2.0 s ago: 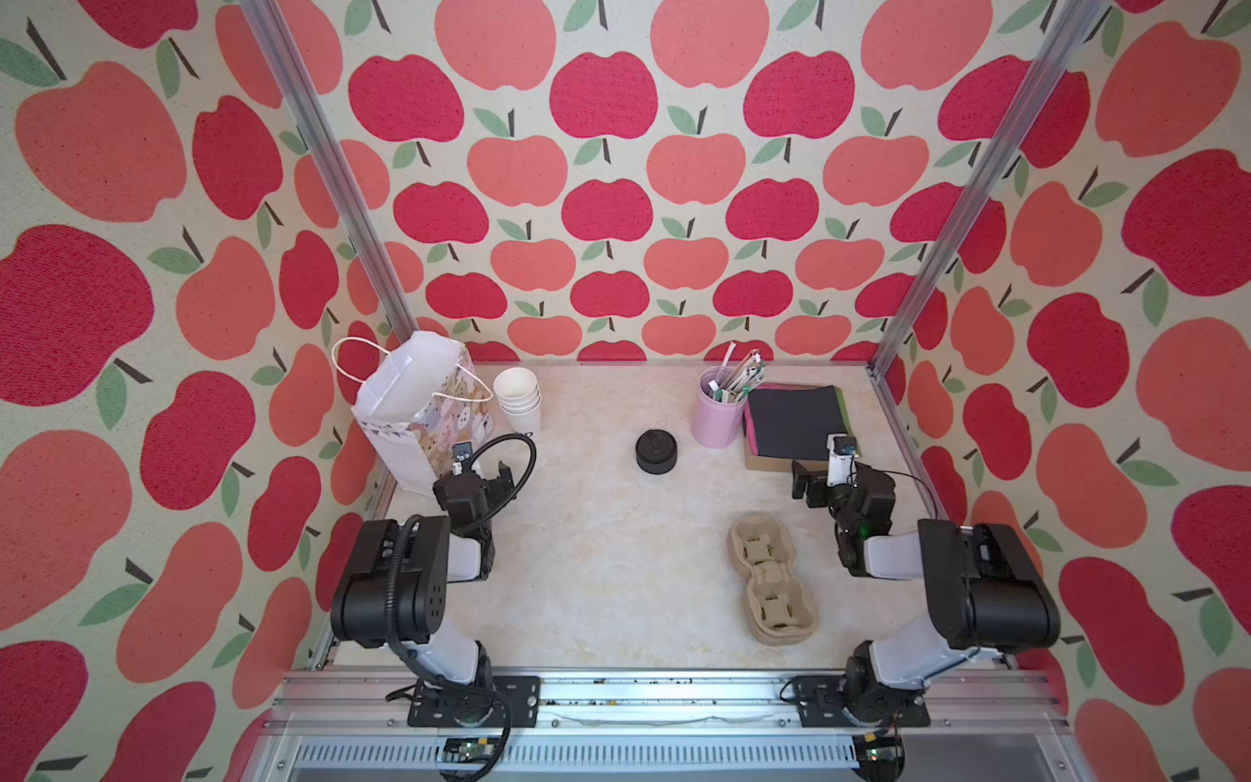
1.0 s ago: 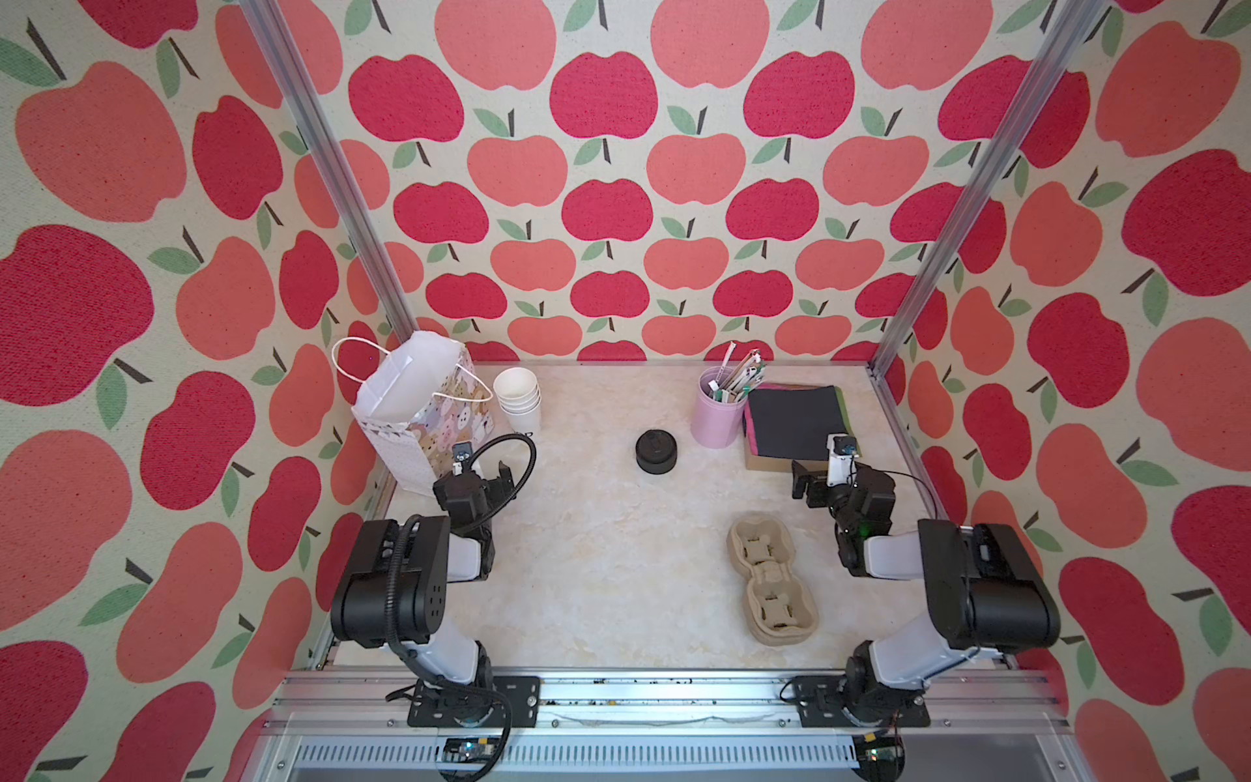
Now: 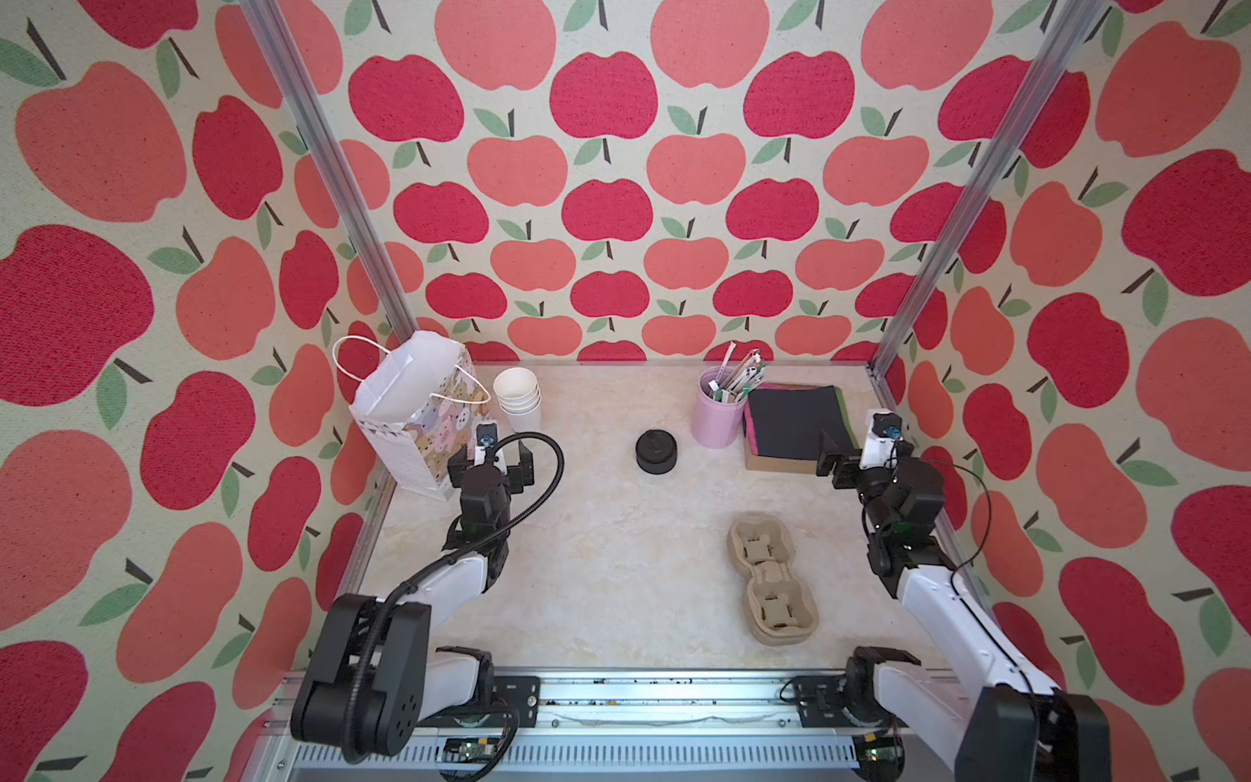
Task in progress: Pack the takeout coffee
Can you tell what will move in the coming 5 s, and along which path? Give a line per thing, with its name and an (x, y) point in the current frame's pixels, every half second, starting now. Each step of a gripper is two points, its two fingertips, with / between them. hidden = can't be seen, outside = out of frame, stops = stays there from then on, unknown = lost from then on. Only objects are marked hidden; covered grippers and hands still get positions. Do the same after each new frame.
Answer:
white paper cup: (518, 395) hidden hidden (518, 395) (518, 395) (518, 396) (518, 402) (521, 408) (529, 413) stops
stack of white paper cups: (520, 405) (520, 405) (520, 405) (520, 405) (520, 405) (520, 406) (519, 412) (524, 418) (532, 424) stops
left gripper: (463, 448)/(524, 446) (500, 364)/(551, 362) (509, 378)/(544, 381) (516, 389)/(538, 397) (516, 390)/(538, 398) (516, 395)/(538, 401) (516, 397)/(538, 401) (517, 399)/(538, 403) (521, 401)/(543, 405) (529, 403)/(551, 407) (534, 406)/(556, 410)
right gripper: (823, 440)/(870, 442) (794, 432)/(837, 442) (764, 448)/(796, 476) (739, 462)/(763, 503) (731, 466)/(757, 507) (718, 474)/(744, 512) (684, 482)/(711, 517) (659, 479)/(688, 512) (661, 479)/(688, 512) (653, 477)/(678, 510) (617, 468)/(633, 499)

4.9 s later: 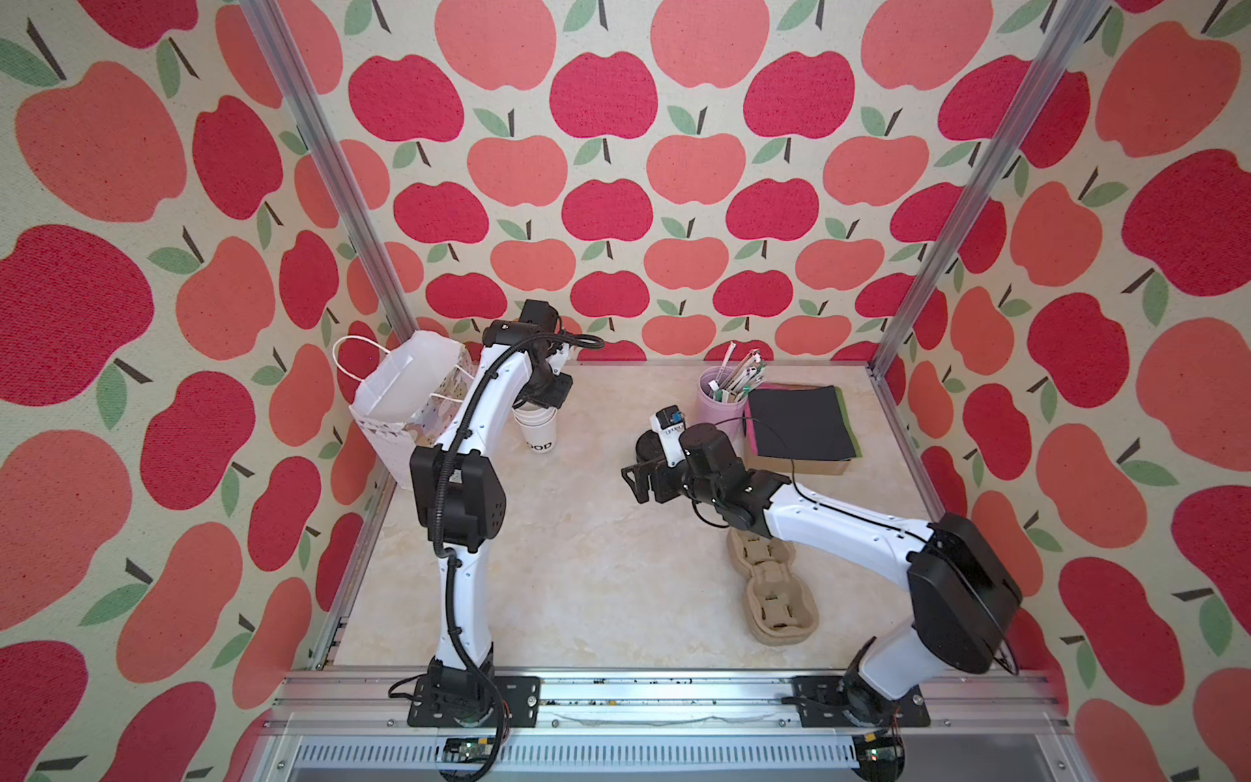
left gripper: (536, 405)/(557, 409) (528, 413)/(549, 416) (528, 413)/(549, 416) (526, 413)/(548, 416) (527, 417)/(549, 421) (528, 418)/(549, 422) (527, 408)/(548, 412) (525, 395)/(546, 400) (524, 382)/(544, 388) (553, 431)/(570, 438) (588, 495)/(603, 504)
right gripper: (622, 471)/(639, 502) (596, 456)/(610, 485) (594, 448)/(606, 473) (576, 430)/(588, 454) (565, 411)/(578, 431) (560, 402)/(570, 423) (558, 402)/(569, 423) (557, 403)/(570, 423) (555, 404)/(571, 424) (584, 395)/(600, 420) (621, 383)/(637, 415)

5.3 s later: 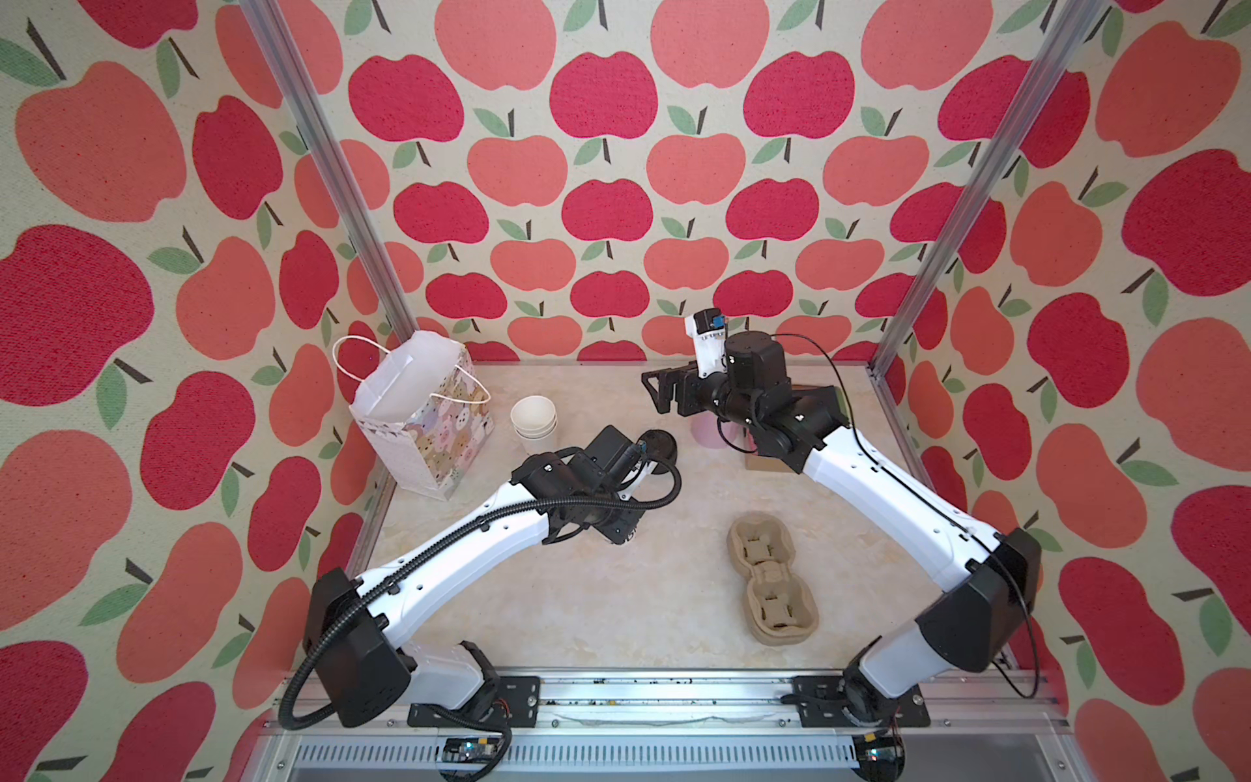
left gripper: (610, 534)/(623, 543) (641, 559)/(655, 569) (643, 561)/(657, 571) (608, 479)/(604, 511) (598, 475)/(591, 511) (590, 478)/(581, 515) stops
right gripper: (643, 375)/(659, 413) (711, 405)/(723, 442) (712, 410)/(725, 447) (664, 414)/(680, 444) (651, 424)/(674, 448) (640, 434)/(672, 453) stops

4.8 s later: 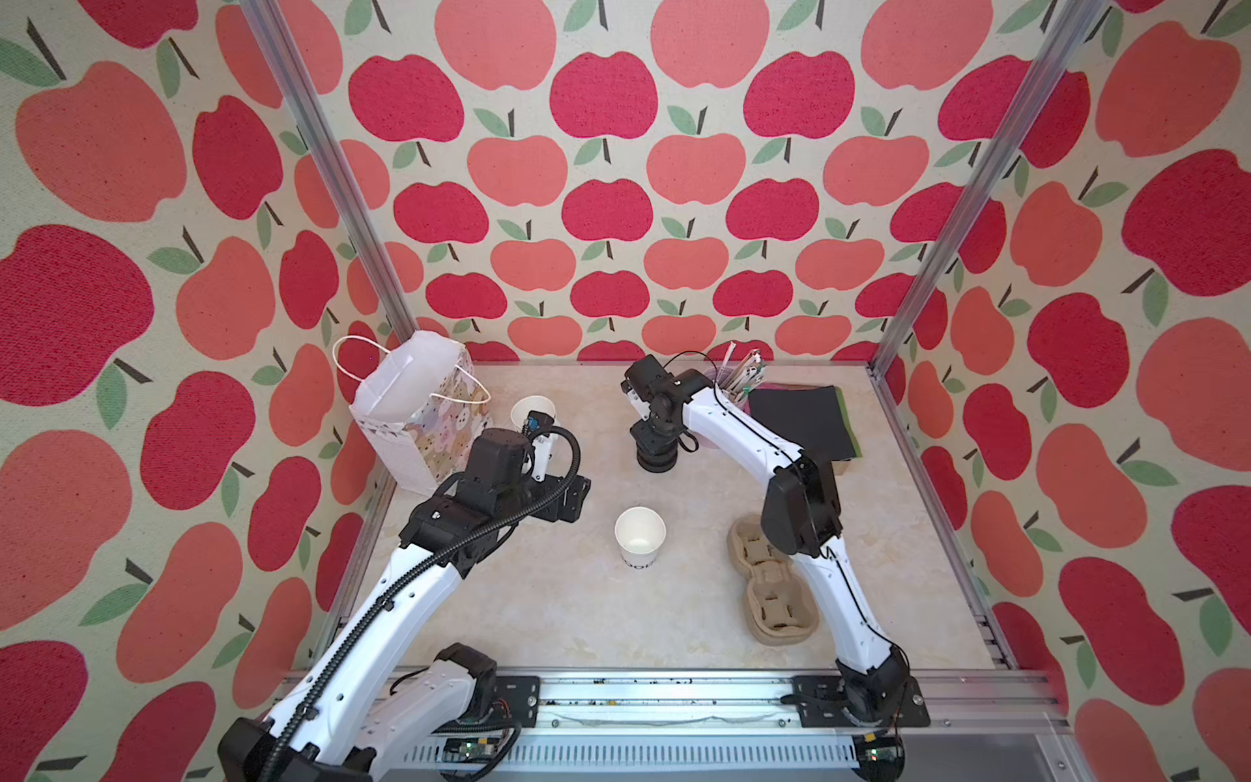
black cup lid: (655, 442) (655, 442) (653, 438) (641, 430) (639, 495) (639, 528) stops
left gripper: (588, 481)/(577, 522) (588, 483)/(577, 524) (588, 483)/(577, 524) (584, 477)/(574, 518) (584, 481)/(570, 521) (593, 498)/(575, 531) (594, 497)/(577, 530) (594, 499)/(577, 531) (592, 504)/(577, 536) (592, 508)/(577, 538) (600, 512)/(581, 536)
right gripper: (633, 432)/(670, 450) (633, 432)/(670, 450) (632, 430)/(669, 448) (622, 423)/(653, 448) (618, 487)/(653, 514) (618, 520)/(655, 546) stops

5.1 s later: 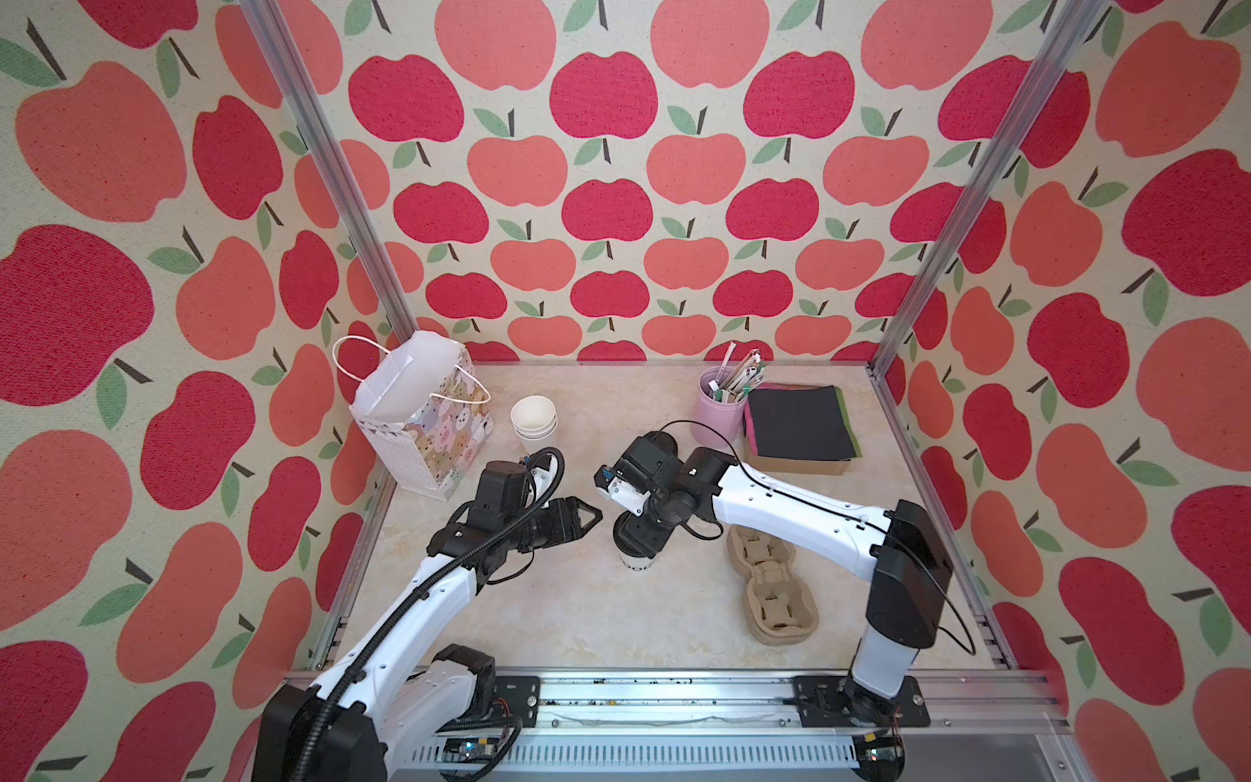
white paper cup: (637, 540) (637, 540) (637, 540) (637, 540) (637, 540) (637, 540) (637, 540) (635, 540) (645, 532) (661, 520) (694, 491)
black cup lid: (637, 534) (637, 534) (637, 534) (637, 534) (637, 534) (637, 534) (637, 534) (635, 534) (646, 524) (663, 508) (696, 480)
right gripper: (618, 526)/(653, 553) (618, 526)/(653, 553) (618, 526)/(653, 553) (618, 526)/(653, 553) (618, 526)/(653, 553) (618, 526)/(653, 553) (618, 526)/(653, 553) (616, 526)/(651, 553) (627, 515)/(662, 542) (643, 499)/(678, 524) (676, 470)/(712, 495)

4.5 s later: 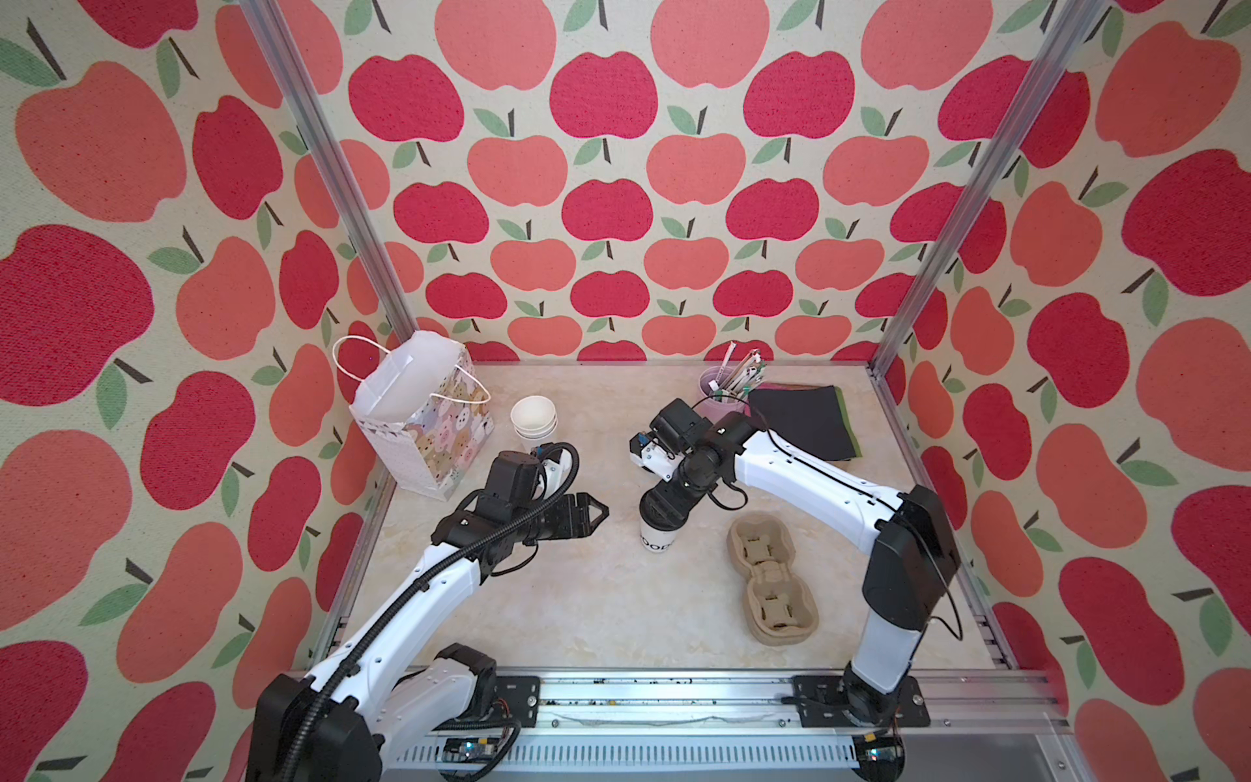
white paper cup: (661, 520) (694, 491) (713, 473) stops
black cup lid: (663, 508) (696, 480) (715, 463) (715, 463) (717, 463) (719, 463) (719, 462) (716, 459) (714, 464) stops
left gripper: (608, 508)/(590, 534) (608, 503)/(590, 529) (608, 500)/(590, 526) (607, 500)/(590, 526) (604, 499)/(587, 526) (601, 498)/(584, 526) (600, 496)/(582, 525) (600, 495)/(582, 524) (600, 495)/(582, 524) (588, 458)/(573, 493) (534, 392)/(525, 430)
right gripper: (643, 499)/(678, 524) (676, 470)/(712, 495) (696, 454)/(733, 477) (696, 454)/(733, 477) (697, 453)/(735, 476) (698, 452)/(737, 475) (697, 450)/(736, 474) (696, 448)/(734, 471) (693, 449)/(730, 473) (688, 442)/(720, 468) (687, 436)/(718, 463)

